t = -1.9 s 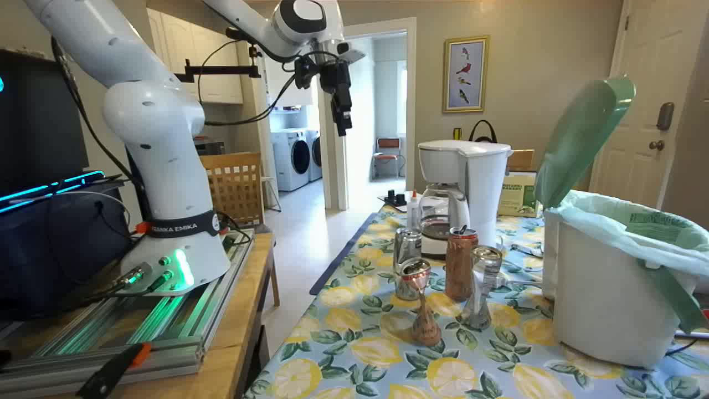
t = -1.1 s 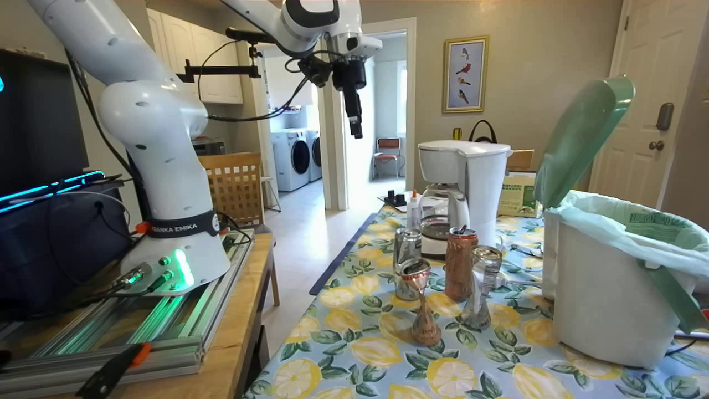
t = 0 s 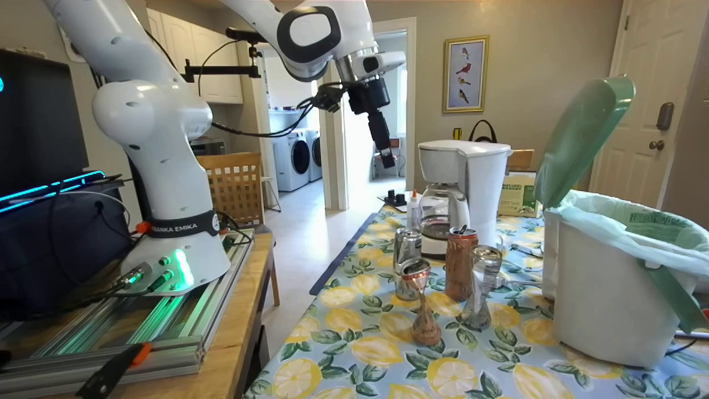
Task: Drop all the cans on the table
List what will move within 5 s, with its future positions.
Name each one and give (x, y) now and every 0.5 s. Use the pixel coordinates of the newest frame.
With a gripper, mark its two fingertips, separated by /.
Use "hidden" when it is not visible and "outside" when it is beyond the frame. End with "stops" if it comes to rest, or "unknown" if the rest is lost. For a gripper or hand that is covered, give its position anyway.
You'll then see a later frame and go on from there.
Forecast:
crushed silver can: (408, 264) (408, 264) (408, 264) (408, 264) (408, 264) (407, 264) (403, 263) (400, 262) (386, 263) (362, 267) (360, 269)
gripper: (390, 166)/(388, 161) (392, 169)/(390, 165) (405, 185)/(397, 183) (419, 214)/(411, 212) (428, 226)/(428, 226) (431, 235)/(431, 235) (425, 237)/(425, 237) (417, 235)/(417, 235) (400, 224)/(400, 224) (394, 229)/(393, 229) (398, 237)/(398, 237)

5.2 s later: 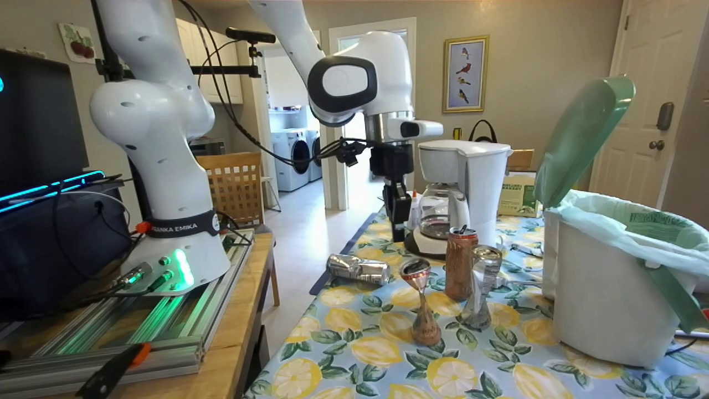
flattened copper can: (421, 301) (421, 302) (427, 308) (433, 326) (451, 369) stops
gripper: (400, 241)/(400, 240) (404, 253)/(403, 253) (407, 267)/(407, 267) (380, 298)/(380, 297) (395, 282)/(395, 282) (453, 225)/(453, 225) (473, 203)/(473, 203) (466, 223)/(466, 223) (466, 224)/(466, 224) (468, 227)/(468, 227) (477, 233)/(477, 233)

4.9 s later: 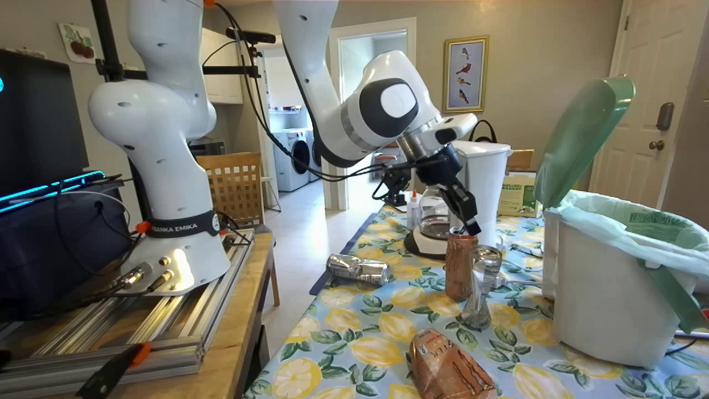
tall copper can: (461, 265) (461, 265) (455, 257) (451, 253) (425, 257) stops
gripper: (475, 232)/(474, 232) (474, 240)/(474, 240) (467, 238)/(467, 237) (463, 227)/(463, 227) (443, 228)/(442, 228) (461, 231)/(461, 230) (474, 242)/(474, 242) (475, 247)/(474, 247) (478, 254)/(478, 254) (484, 260)/(483, 260) (483, 265)/(483, 265)

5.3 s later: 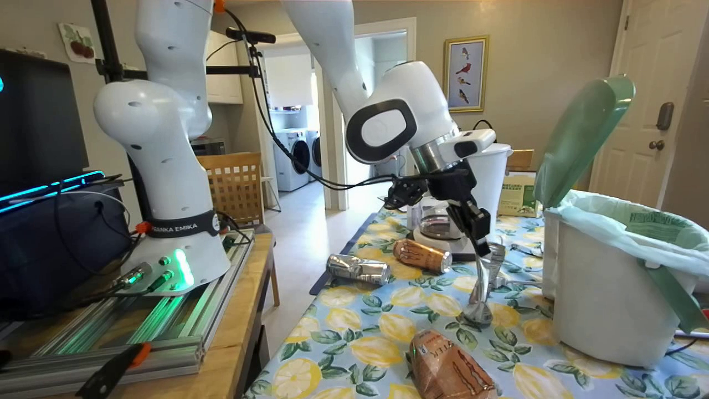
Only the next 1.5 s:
crushed silver can with lettering: (484, 285) (494, 288) (504, 291) (511, 294)
gripper: (484, 253)/(484, 253) (477, 242)/(477, 242) (465, 239)/(465, 239) (441, 229)/(437, 222)

